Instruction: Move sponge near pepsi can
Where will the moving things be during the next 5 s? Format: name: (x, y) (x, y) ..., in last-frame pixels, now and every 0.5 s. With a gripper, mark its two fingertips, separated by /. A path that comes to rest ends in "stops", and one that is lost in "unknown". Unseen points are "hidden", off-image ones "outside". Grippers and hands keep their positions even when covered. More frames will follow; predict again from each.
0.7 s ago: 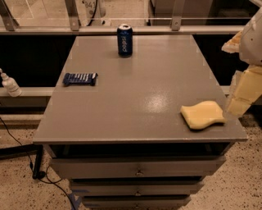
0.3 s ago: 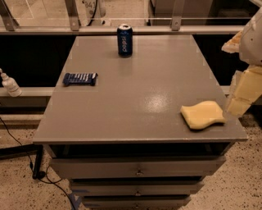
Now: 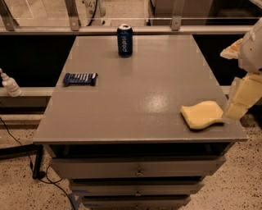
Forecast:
yellow sponge: (203, 115) (203, 115) (203, 115) (203, 115) (201, 112) (199, 102) (199, 82) (198, 80) (191, 65) (184, 49) (177, 42)
robot gripper: (226, 121)/(221, 55) (228, 127)/(222, 69) (227, 132)/(222, 80) (217, 134)/(214, 90) (209, 128)/(208, 94) (203, 114)/(205, 88) (203, 94)/(206, 69) (201, 91)/(204, 67) (193, 76)/(198, 55) (184, 59)/(191, 41) (177, 52)/(183, 34)

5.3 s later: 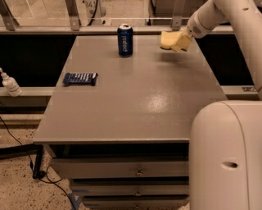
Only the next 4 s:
yellow sponge: (174, 41) (167, 41) (160, 43) (154, 46) (152, 46) (150, 47) (150, 50) (150, 53) (149, 54)
robot gripper: (173, 49)/(179, 32) (166, 49)/(173, 33) (159, 50)/(165, 34) (154, 54)/(159, 38) (152, 54)/(157, 38) (152, 55)/(158, 37) (154, 57)/(163, 34) (156, 60)/(169, 31) (168, 62)/(180, 30)

